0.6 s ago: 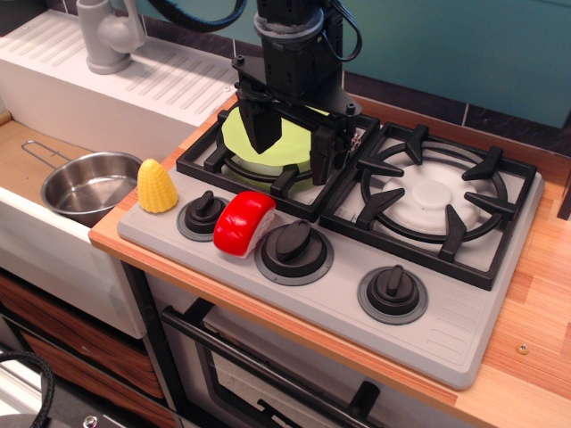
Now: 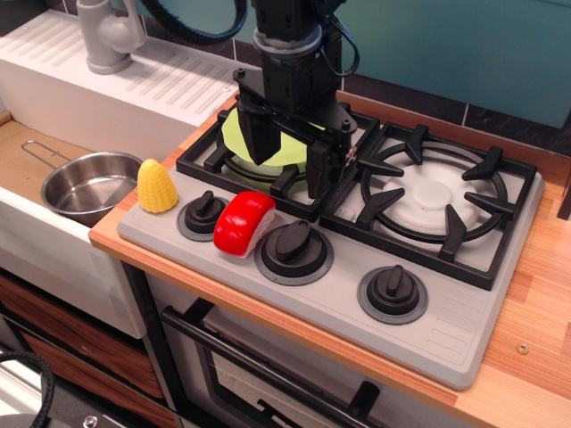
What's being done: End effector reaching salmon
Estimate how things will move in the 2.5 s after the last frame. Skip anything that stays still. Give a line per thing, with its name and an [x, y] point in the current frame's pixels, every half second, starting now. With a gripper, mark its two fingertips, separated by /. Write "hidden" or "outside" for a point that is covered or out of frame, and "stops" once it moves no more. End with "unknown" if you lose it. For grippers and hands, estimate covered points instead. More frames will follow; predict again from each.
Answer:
black robot gripper: [262, 161]/[318, 195] [227, 176]/[280, 213] [207, 180]/[257, 215] [213, 186]/[262, 222] [223, 199]/[273, 234] [227, 200]/[277, 231]

